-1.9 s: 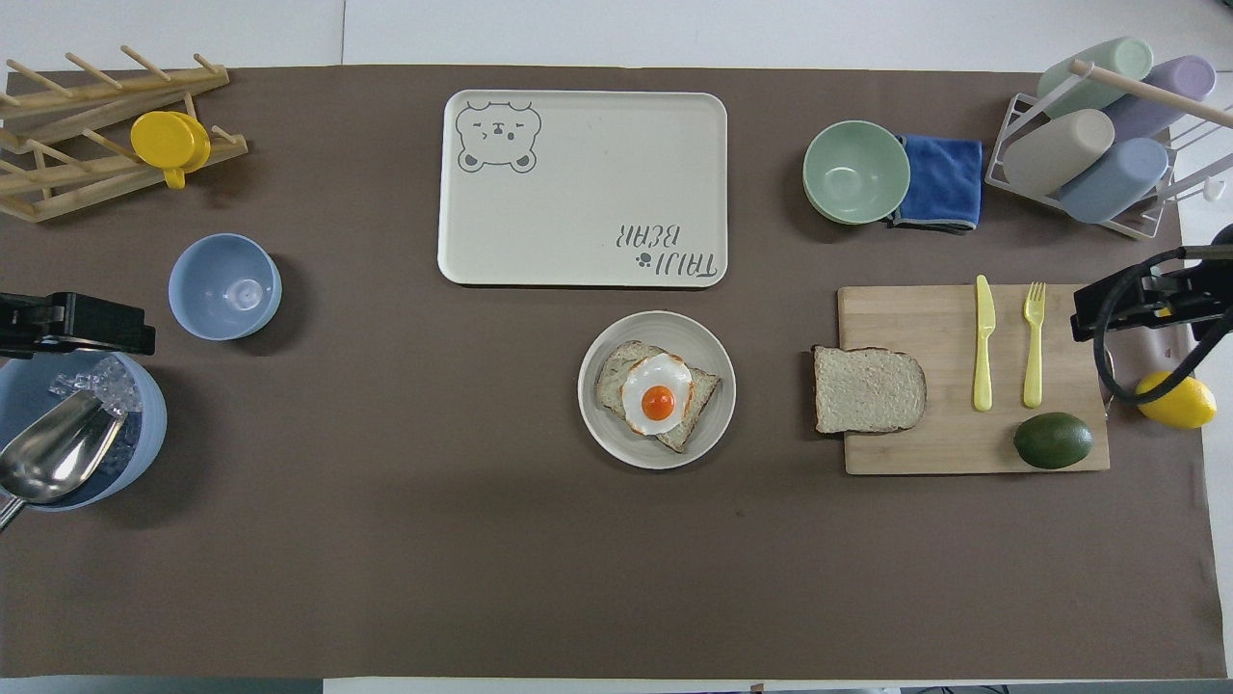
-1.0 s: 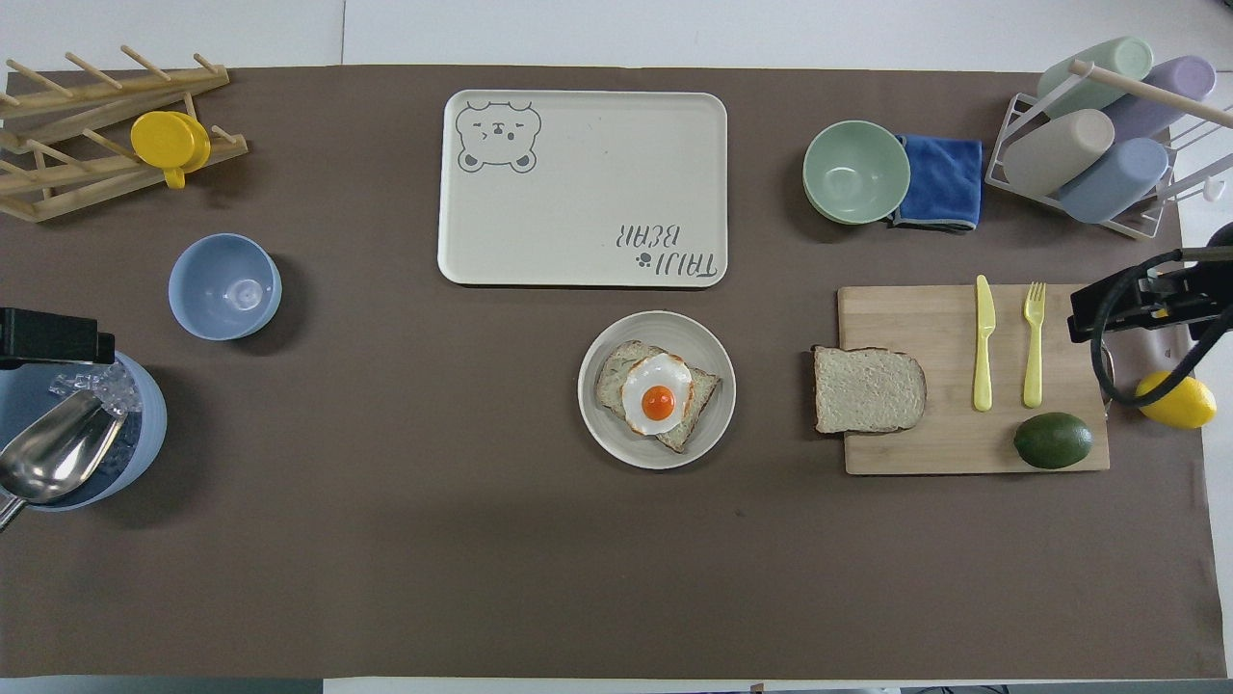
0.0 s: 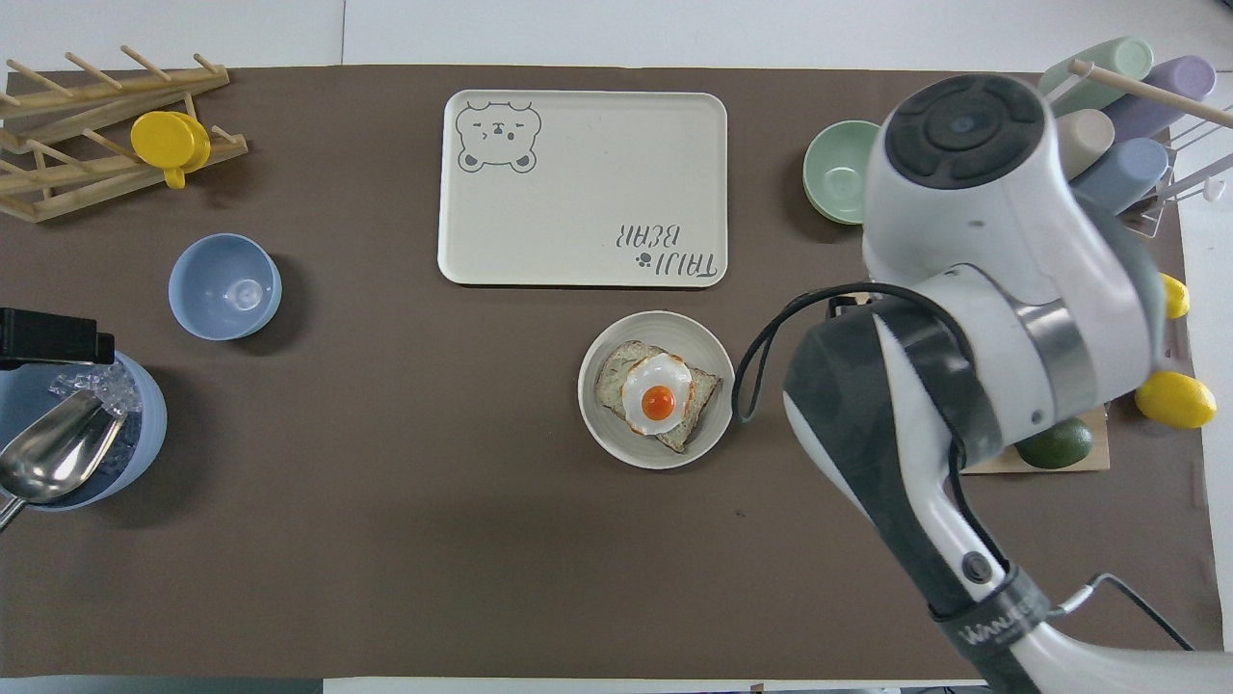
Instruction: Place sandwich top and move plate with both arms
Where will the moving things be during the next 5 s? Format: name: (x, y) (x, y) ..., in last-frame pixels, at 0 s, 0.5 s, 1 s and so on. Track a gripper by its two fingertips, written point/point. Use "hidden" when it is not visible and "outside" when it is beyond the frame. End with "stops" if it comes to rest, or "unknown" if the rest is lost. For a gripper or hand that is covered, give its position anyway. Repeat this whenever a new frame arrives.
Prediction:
plain bread slice: hidden (869, 389) (869, 389) (869, 389) (872, 389) (884, 388) (858, 397) (905, 401) (843, 386) (748, 382) (686, 389)
robot's left gripper: (100, 347)/outside (100, 347)/outside (100, 347)/outside (100, 347)/outside (100, 347)/outside (96, 347)/outside (70, 344)/outside (61, 344)/outside (67, 345)/outside stops
robot's right gripper: (904, 347)/(818, 357) (855, 387)/(781, 396) (864, 390)/(795, 400) (884, 384)/(814, 393) (881, 391)/(813, 400) (866, 404)/(838, 408) (853, 411)/(847, 412) (889, 418)/(882, 420) (829, 402)/(822, 404) (734, 394)/(727, 395) (668, 408)/(662, 410)

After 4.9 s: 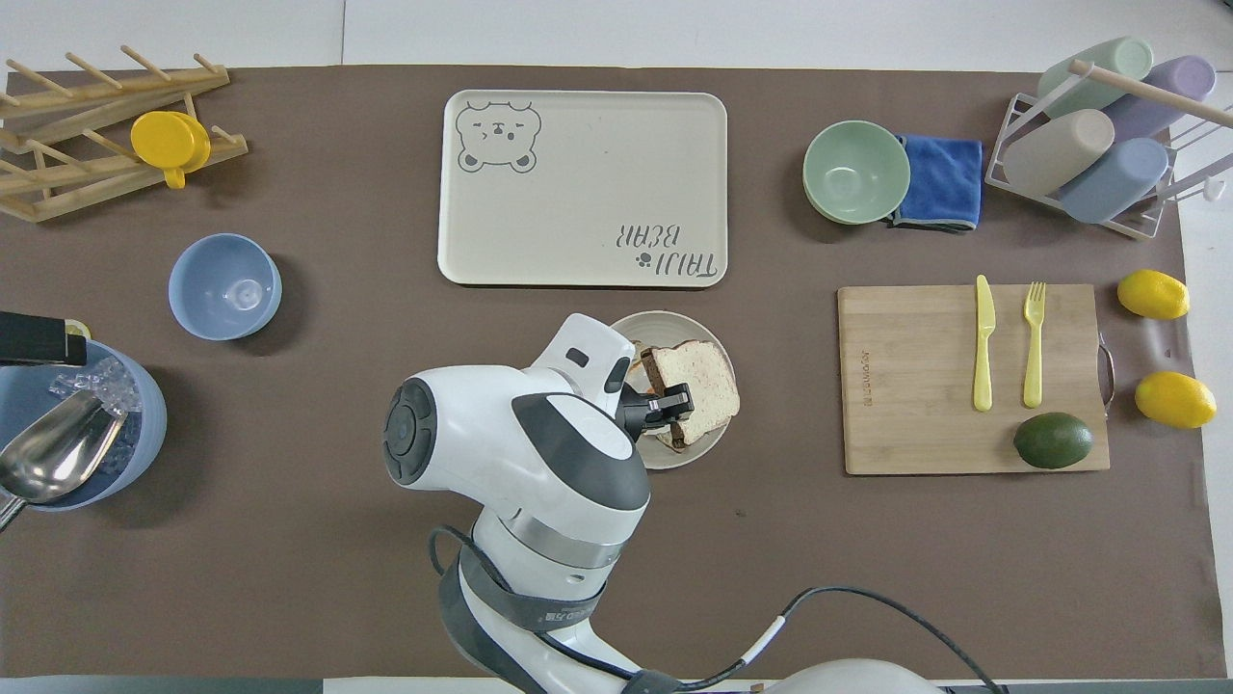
plain bread slice: (692, 391) (669, 382) (669, 385) (664, 390) (654, 390) hidden (647, 389) stops
robot's left gripper: (71, 349)/outside (108, 347)/outside (151, 341)/(43, 350) (155, 338)/(48, 346) (153, 337)/(46, 345) (155, 333)/(49, 342) (208, 330)/(110, 337) (318, 317)/(228, 325) (435, 325)/(355, 334) (495, 337)/(421, 344) (512, 348)/(440, 353)
robot's right gripper: (682, 409)/(676, 411) (653, 396)/(647, 398) (663, 401)/(657, 403) (657, 406)/(651, 408) (629, 408)/(587, 416) (661, 372)/(588, 376) (863, 323)/(771, 314) (1067, 360)/(958, 358) (1227, 377)/(1116, 371) (1194, 341)/(1091, 345) (1225, 334)/(1121, 333)

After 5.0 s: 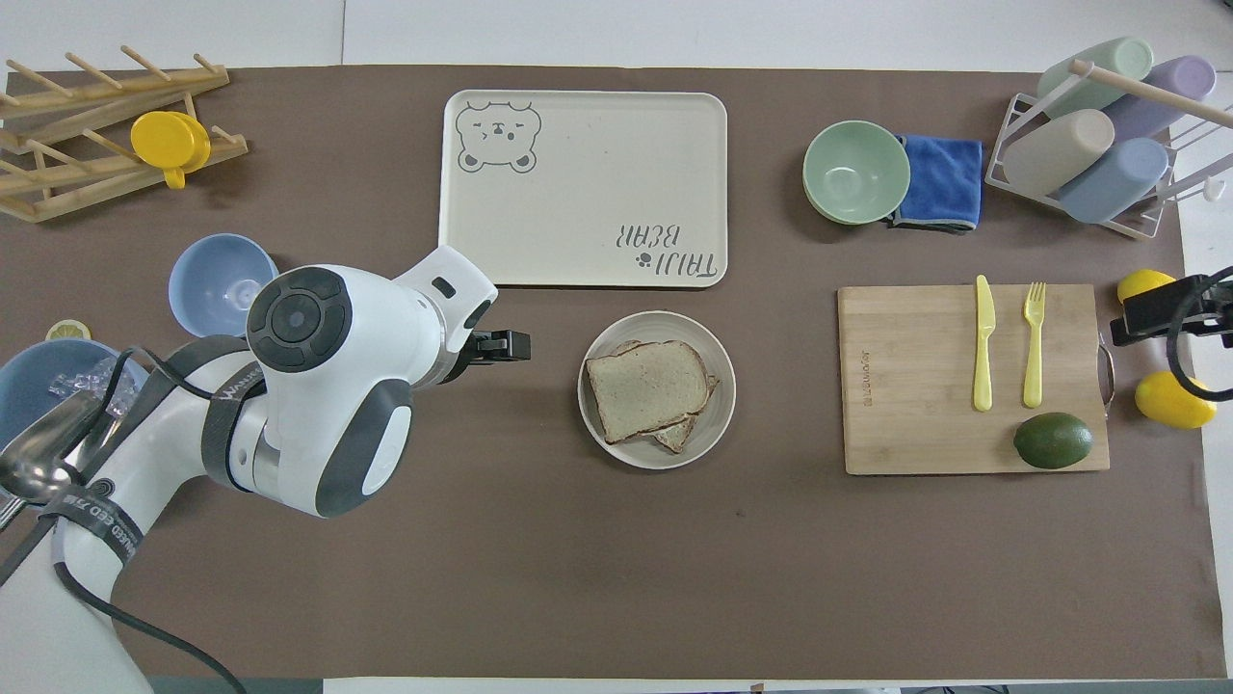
robot's left gripper: (512, 348)/(440, 353) (512, 345)/(440, 351) (426, 261)/(349, 280) (320, 216)/(239, 247) (322, 217)/(241, 247) (343, 233)/(262, 261) (448, 306)/(370, 321) (451, 307)/(373, 321) (454, 306)/(377, 321) (532, 352)/(459, 358) (578, 385)/(511, 385)
robot's right gripper: (1225, 334)/(1121, 332) (1219, 329)/(1114, 329) (1188, 324)/(1082, 331) (1183, 324)/(1077, 331) (1183, 324)/(1077, 331) (1183, 324)/(1078, 331) (1195, 326)/(1089, 332) stops

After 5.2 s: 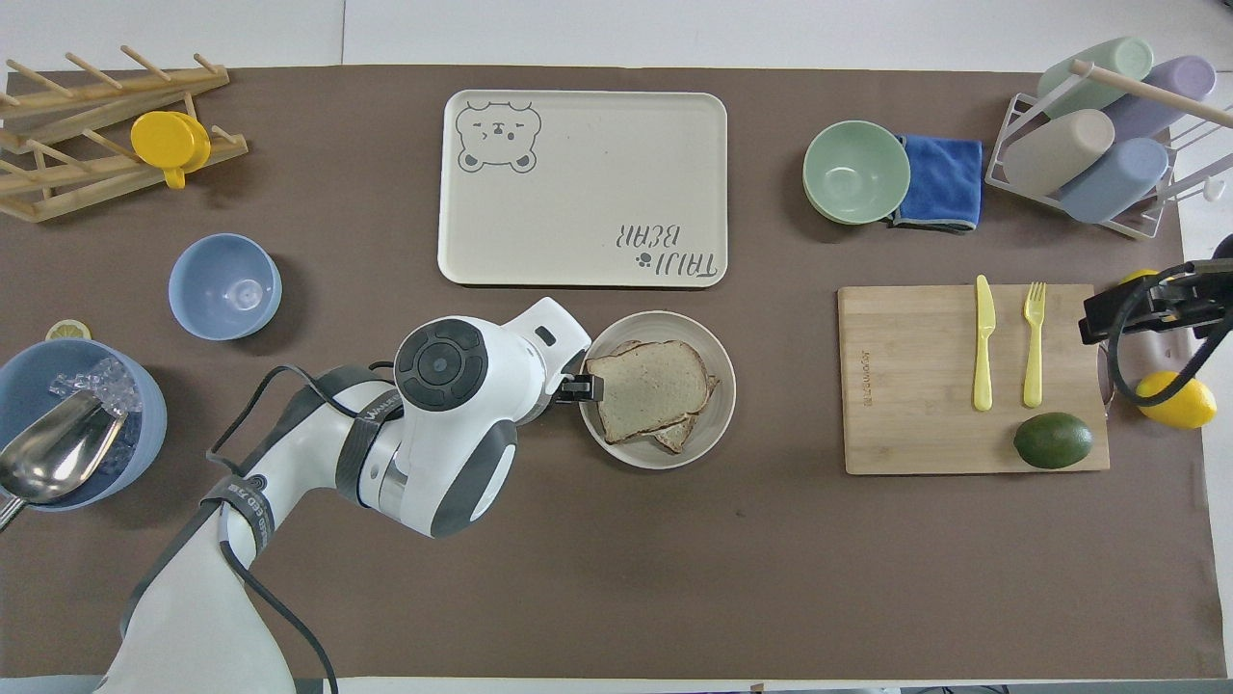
plain bread slice: (647, 389) (647, 389) (647, 389) (647, 389) (647, 389) (647, 389) (650, 389) (657, 387) (657, 387) (659, 386) (639, 338)
round white plate: (657, 389) (657, 389) (657, 389) (657, 389) (657, 389) (657, 389) (657, 389) (657, 389) (657, 390) (659, 392) (640, 345)
bread slice with fried egg: (657, 395) (657, 395) (657, 395) (657, 395) (657, 395) (657, 395) (657, 395) (657, 395) (657, 396) (659, 398) (641, 351)
robot's left gripper: (584, 389)/(522, 389) (599, 391)/(546, 391) (592, 384)/(540, 386) (585, 381)/(536, 384) (573, 380)/(524, 382) (579, 381)/(529, 383) (592, 390)/(542, 391) (597, 394)/(549, 395) (591, 396)/(576, 397) (588, 394)/(585, 394) (563, 341)/(560, 342)

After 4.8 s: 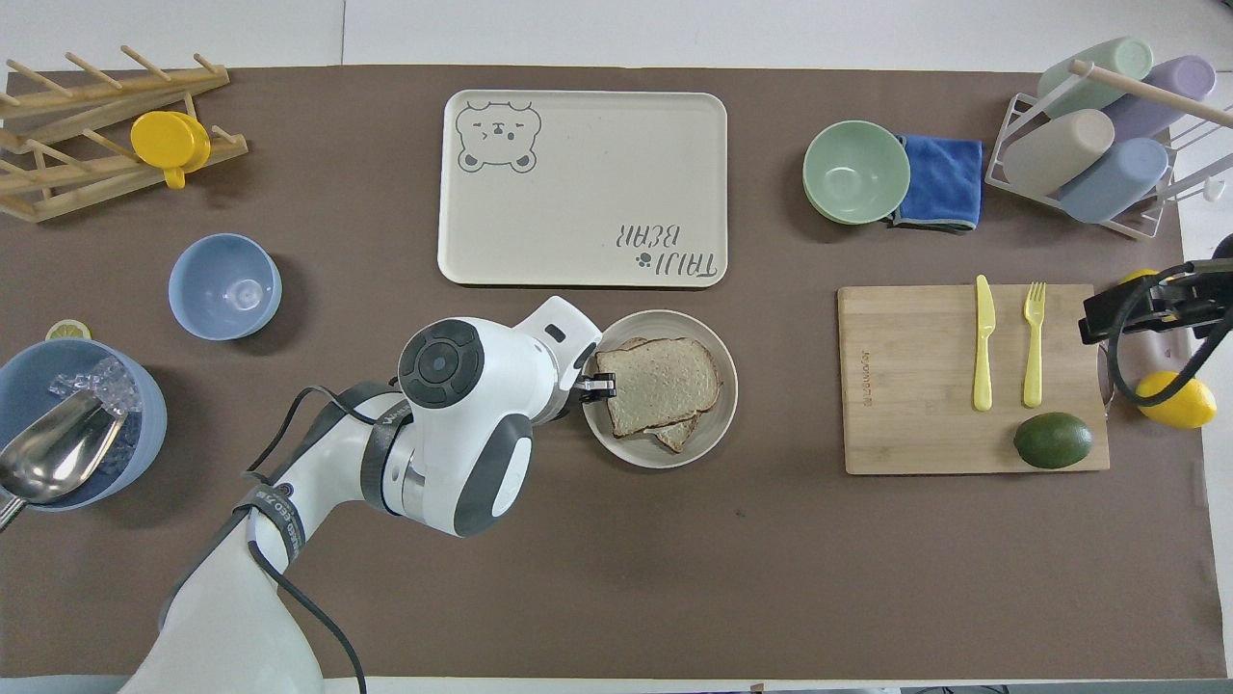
plain bread slice: (659, 384) (606, 263) (559, 178) (542, 161) (555, 172) stops
round white plate: (659, 389) (610, 273) (565, 189) (546, 170) (559, 181) stops
bread slice with fried egg: (659, 395) (611, 277) (567, 193) (548, 174) (561, 185) stops
robot's left gripper: (581, 376)/(579, 377) (524, 269)/(522, 270) (471, 196)/(469, 198) (489, 201)/(487, 202) (496, 198)/(480, 208) (484, 174)/(426, 205) (380, 145)/(308, 176) (283, 142)/(198, 173) (177, 220)/(68, 240) (161, 289)/(45, 306) (146, 355)/(26, 365)

